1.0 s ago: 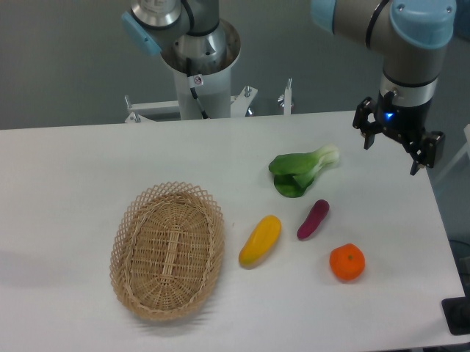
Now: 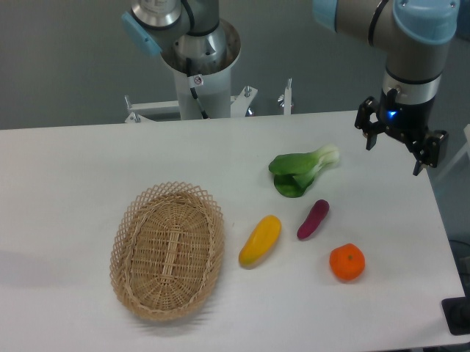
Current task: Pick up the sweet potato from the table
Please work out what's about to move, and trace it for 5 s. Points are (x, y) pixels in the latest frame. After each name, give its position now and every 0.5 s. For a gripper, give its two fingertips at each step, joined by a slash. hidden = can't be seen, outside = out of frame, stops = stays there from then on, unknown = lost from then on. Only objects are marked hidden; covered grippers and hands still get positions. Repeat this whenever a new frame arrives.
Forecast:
gripper: (417, 170)/(373, 147) (416, 171)/(372, 148) (413, 174)/(370, 151) (407, 178)/(365, 154) (403, 185)/(362, 160) (401, 196)/(362, 171) (391, 211)/(354, 188) (376, 218)/(337, 199) (362, 219)/(326, 201) (337, 222)/(303, 204) (328, 223)/(304, 210)

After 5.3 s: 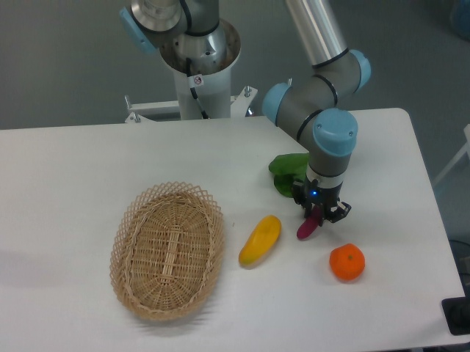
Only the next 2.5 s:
purple sweet potato: (313, 219) (331, 220) (337, 218) (328, 216) stops
gripper: (323, 222)/(308, 214) (335, 225)/(325, 219) (356, 217)/(344, 211) (333, 218)/(320, 212) stops

